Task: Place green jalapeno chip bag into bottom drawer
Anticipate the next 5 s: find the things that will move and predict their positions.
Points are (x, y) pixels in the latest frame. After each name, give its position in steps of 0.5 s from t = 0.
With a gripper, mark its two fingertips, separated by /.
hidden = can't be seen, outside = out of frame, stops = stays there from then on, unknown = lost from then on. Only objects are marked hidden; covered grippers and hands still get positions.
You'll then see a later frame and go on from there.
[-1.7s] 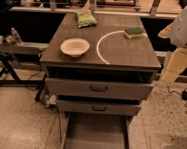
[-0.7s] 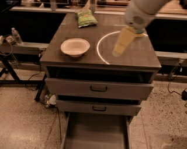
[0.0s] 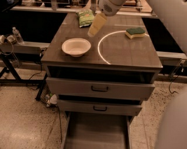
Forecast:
robot gripper: (90, 35)/(97, 16) (89, 32)/(96, 13) (84, 29)/(91, 12) (81, 26)/(89, 12) (83, 24)/(92, 13) (80, 24)/(91, 13) (78, 25)/(89, 13) (77, 25)/(89, 14) (78, 26)/(90, 14) (77, 26)/(89, 15) (81, 24)/(89, 17)

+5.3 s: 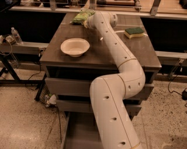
green jalapeno chip bag: (84, 17) (83, 17) (85, 12) (98, 7) (102, 6) (112, 3) (130, 1) (134, 2) (150, 4) (159, 7) (167, 10)
robot gripper: (84, 22)/(88, 17) (85, 18)/(87, 15) (88, 7)/(90, 5) (102, 3)/(104, 1) (107, 2)/(108, 0) outside outside outside outside outside outside

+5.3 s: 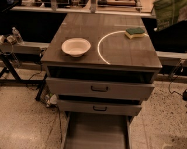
green jalapeno chip bag: (172, 12) (182, 35) (185, 51) (186, 59) (184, 74) (180, 104) (167, 128) (155, 130) (142, 132) (123, 135) (111, 136)
robot gripper: outside outside outside outside outside outside (182, 121)/(183, 117) (166, 124)/(168, 119) (150, 127)/(153, 122) (130, 131)/(132, 126) (117, 132)/(119, 128)

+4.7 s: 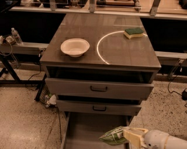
green jalapeno chip bag: (116, 136) (108, 135) (100, 135) (98, 133) (95, 130) (93, 129) (89, 129) (88, 133) (91, 143) stops
robot gripper: (123, 132)/(124, 128) (114, 132)/(116, 128) (105, 132)/(107, 129) (102, 130)/(104, 127) (99, 128)/(102, 125) (96, 127)/(98, 124) (92, 127)/(94, 125) (90, 129)/(94, 124) (87, 132)/(100, 123) (90, 133)/(102, 123) (98, 129)/(105, 123)

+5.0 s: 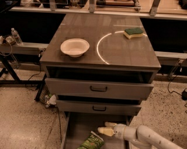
robot gripper: (98, 129)/(105, 123) (113, 122)/(115, 120) (118, 120)/(120, 118) (123, 120)/(124, 118) (133, 111)/(134, 109) (146, 99)/(148, 97) (149, 96)/(151, 94) (160, 81)/(162, 79) (171, 66)/(174, 64) (183, 45)/(186, 42) outside

